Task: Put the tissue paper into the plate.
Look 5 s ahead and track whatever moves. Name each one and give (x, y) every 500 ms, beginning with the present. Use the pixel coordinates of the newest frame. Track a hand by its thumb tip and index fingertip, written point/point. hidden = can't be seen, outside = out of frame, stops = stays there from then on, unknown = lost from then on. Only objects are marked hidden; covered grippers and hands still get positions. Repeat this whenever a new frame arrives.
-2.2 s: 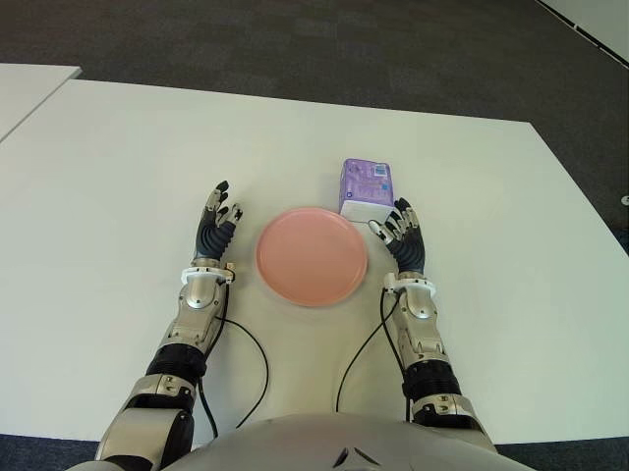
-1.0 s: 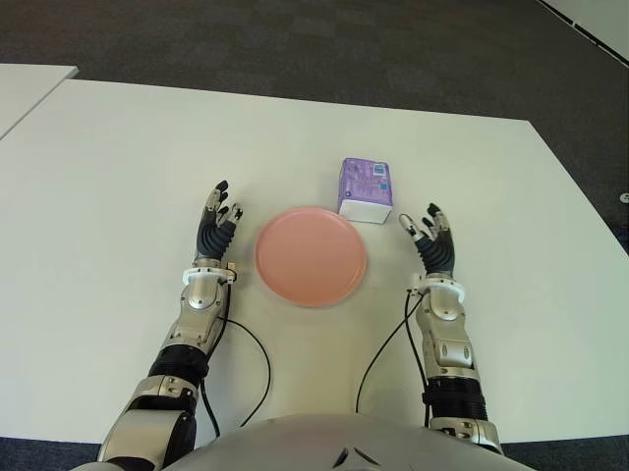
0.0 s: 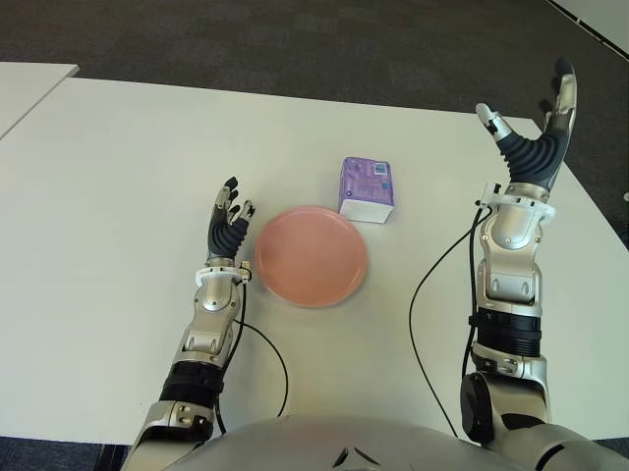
hand on the right: (481, 107)/(562, 60) (427, 135)/(475, 86) (373, 163)/(387, 112) (352, 183)/(350, 134) (351, 198)/(346, 152) (351, 214)/(342, 171) (352, 211)/(344, 169) (358, 203)/(353, 160) (366, 195)/(363, 152) (370, 195)/(369, 153) (366, 206)/(365, 164)

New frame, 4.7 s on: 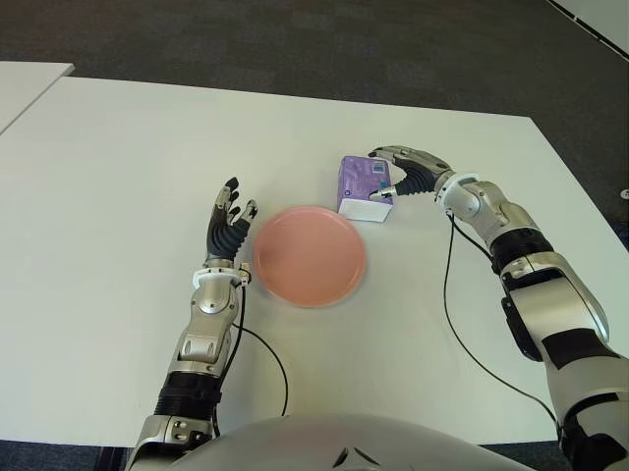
purple tissue pack: (365, 188) (366, 188) (361, 189) (356, 190) stops
hand on the right: (371, 196)/(370, 155) (364, 212)/(363, 170) (360, 215)/(357, 172) (356, 216)/(351, 173) (356, 223)/(347, 178) (360, 229)/(345, 182) (363, 230)/(347, 181) (363, 230)/(347, 179) (361, 228)/(350, 178) (358, 224)/(356, 179) (356, 224)/(360, 180)

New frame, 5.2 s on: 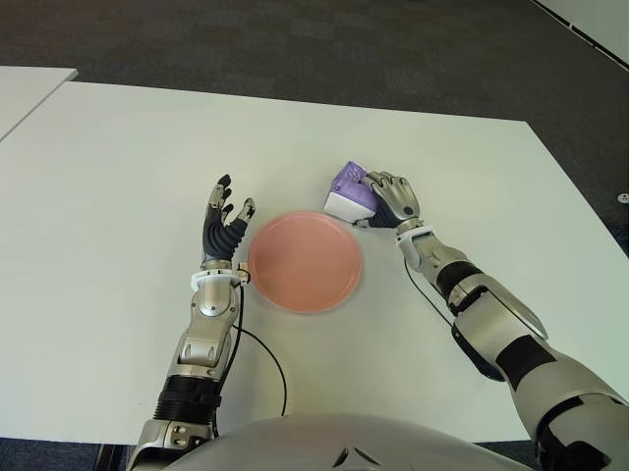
purple tissue pack: (354, 193) (350, 197) (350, 197) (352, 194) (368, 151) (358, 89) (345, 78) (310, 144) (307, 182) (314, 208) (314, 230)
hand on the right: (355, 224)/(362, 181) (351, 227)/(360, 184) (351, 227)/(360, 184) (352, 224)/(365, 182) (360, 184)/(384, 140) (348, 136)/(381, 75) (336, 133)/(368, 64) (314, 194)/(324, 126) (316, 224)/(316, 162) (325, 243)/(319, 187) (330, 263)/(314, 207)

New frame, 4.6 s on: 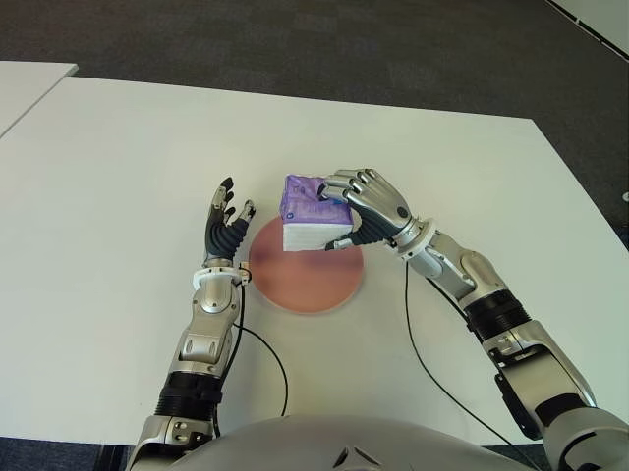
purple tissue pack: (316, 213) (314, 235) (312, 257) (310, 279) (310, 280) (311, 280) (313, 274) (317, 261) (318, 255) stops
hand on the right: (327, 247)/(319, 192) (330, 267)/(312, 211) (333, 286)/(305, 230) (336, 305)/(298, 248) (335, 312)/(287, 246) (332, 313)/(286, 247) (332, 291)/(290, 224) (333, 240)/(301, 167) (356, 189)/(337, 110) (390, 142)/(400, 61) (405, 154)/(430, 85)

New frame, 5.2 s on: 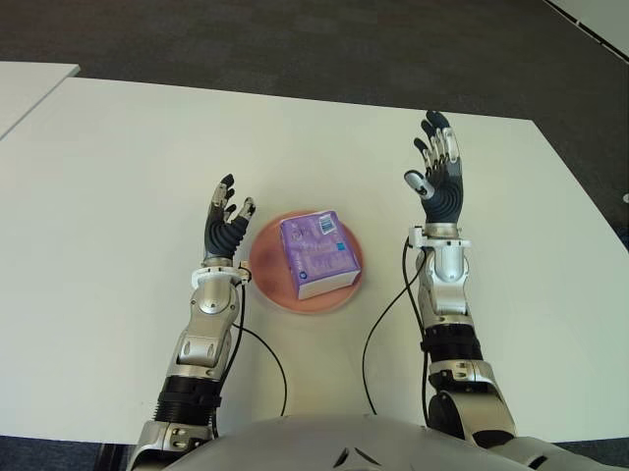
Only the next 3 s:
hand on the left: (250, 199)/(230, 176) (243, 206)/(225, 183) (238, 211)/(222, 189) (241, 209)/(224, 186) stops
hand on the right: (407, 175)/(430, 113) (393, 192)/(422, 140) (381, 207)/(413, 164) (375, 217)/(405, 178) (368, 227)/(396, 193) (365, 233)/(392, 202) (367, 235)/(393, 204)

